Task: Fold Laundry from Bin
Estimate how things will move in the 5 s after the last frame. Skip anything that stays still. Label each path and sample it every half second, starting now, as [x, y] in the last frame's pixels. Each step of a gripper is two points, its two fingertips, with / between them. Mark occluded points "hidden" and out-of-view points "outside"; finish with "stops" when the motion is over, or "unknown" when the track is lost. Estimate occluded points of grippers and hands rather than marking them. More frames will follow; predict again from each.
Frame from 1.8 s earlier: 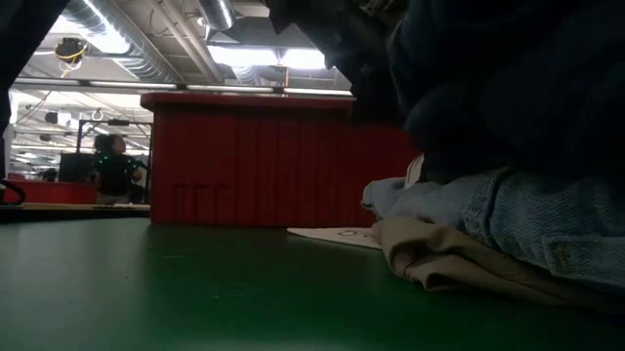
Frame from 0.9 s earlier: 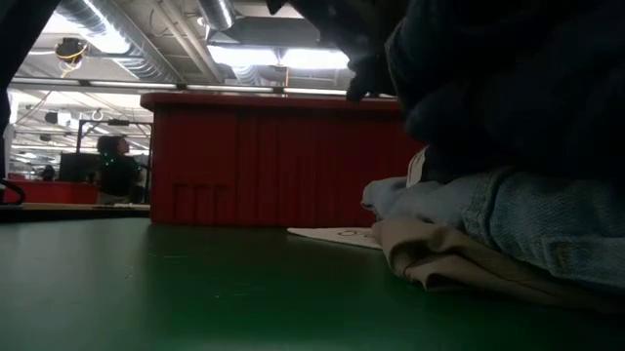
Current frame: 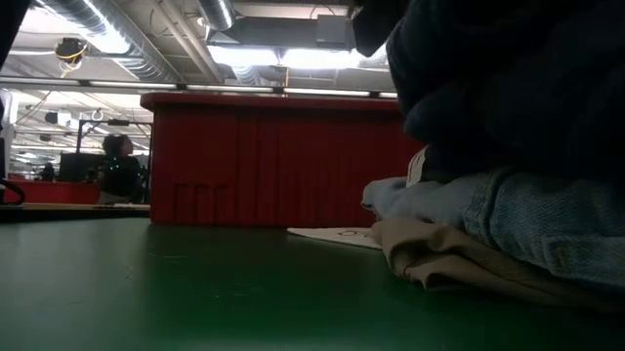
left gripper: [459, 54]/[474, 20] [462, 62]/[476, 25] [464, 68]/[478, 29] [464, 68]/[478, 29] [465, 68]/[480, 29] [468, 66]/[482, 27] [475, 59]/[487, 21] outside outside [435, 20]/[444, 0] outside

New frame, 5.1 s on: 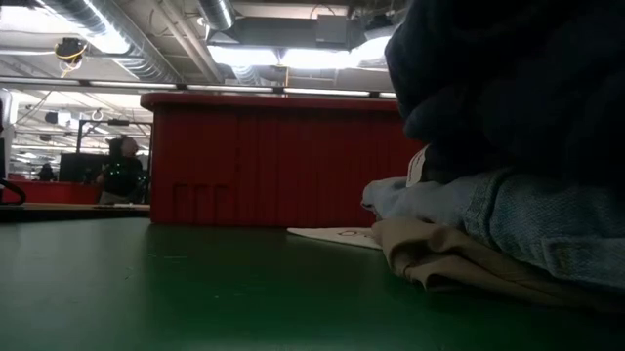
left gripper: outside [238, 39]/[234, 2] [244, 61]/[243, 34] [250, 84]/[252, 66] [270, 94]/[279, 66] [300, 134]/[317, 96] [344, 196]/[368, 154] [375, 216]/[398, 176] [379, 222]/[401, 182] [374, 226]/[395, 186] [384, 231]/[405, 197]

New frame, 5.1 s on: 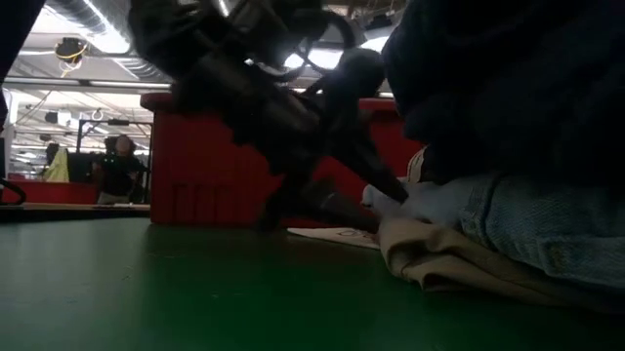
folded dark navy garment: [529, 94] [528, 94] [540, 93] [557, 93] [482, 100] [369, 112] [367, 112] [368, 112] [370, 112] [364, 112] [345, 112]
folded light blue jeans: [516, 222] [514, 222] [526, 217] [542, 211] [505, 230] [449, 258] [451, 258] [454, 258] [457, 258] [450, 260] [429, 263]
folded tan garment: [477, 265] [475, 264] [494, 262] [518, 261] [469, 262] [394, 263] [391, 264] [393, 264] [395, 265] [391, 266] [378, 268]
left gripper: [387, 232]/[407, 200] [379, 234]/[405, 206] [396, 239]/[420, 208] [420, 245]/[440, 211] [404, 235]/[411, 225] [374, 232]/[381, 224] [371, 232]/[378, 224] [371, 232]/[378, 224] [371, 232]/[378, 224] [361, 230]/[368, 222] [337, 225]/[344, 217]

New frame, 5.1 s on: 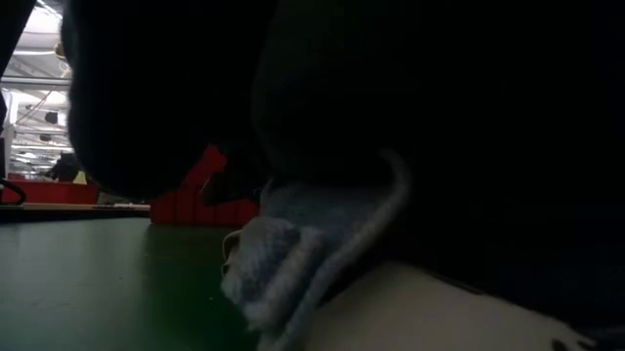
folded dark navy garment: [342, 112] [339, 112] [323, 111] [311, 96] [318, 49] [303, 52] [306, 66] [319, 77] [326, 74] [333, 70] [343, 66]
folded light blue jeans: [425, 263] [422, 263] [405, 263] [375, 255] [328, 224] [313, 227] [325, 239] [360, 238] [375, 235] [391, 231] [413, 228]

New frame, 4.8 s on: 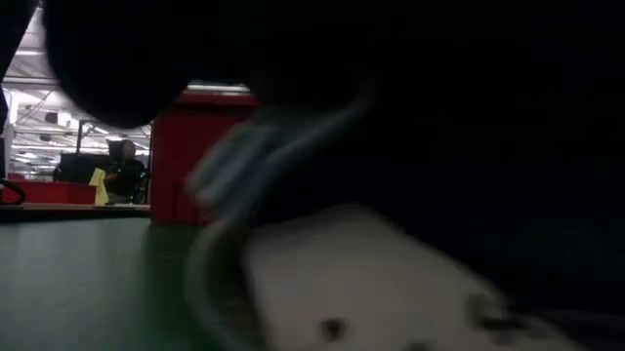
folded dark navy garment: [337, 68] [352, 62] [361, 57] [356, 56] [342, 61] [328, 66] [322, 66] [322, 61] [322, 54] [319, 41] [300, 24]
folded light blue jeans: [400, 229] [431, 226] [449, 220] [434, 219] [396, 232] [357, 244] [340, 246] [338, 242] [337, 234] [331, 222] [333, 187]

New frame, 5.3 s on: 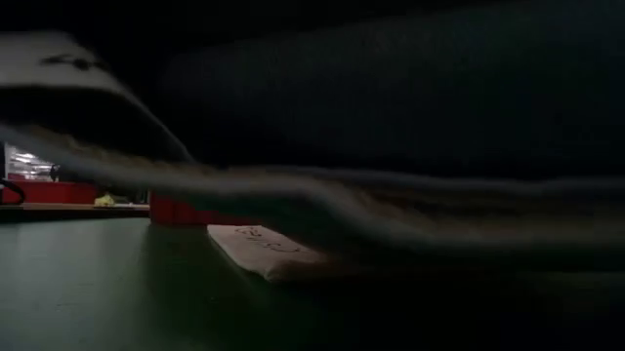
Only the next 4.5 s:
folded light blue jeans: [342, 146] [356, 78] [367, 51] [375, 28] [371, 23] [356, 13] [338, 9] [328, 6] [318, 2] [303, 2]
folded tan garment: hidden [361, 166] [356, 132] [351, 105] [347, 100] [338, 82] [326, 71] [322, 64] [319, 53] [305, 51]
right gripper: outside outside outside [427, 82]/[427, 72] [414, 75]/[414, 65] [399, 55]/[399, 45] [384, 46]/[384, 36] [376, 39]/[376, 30] [369, 30]/[369, 20] [352, 31]/[352, 21]

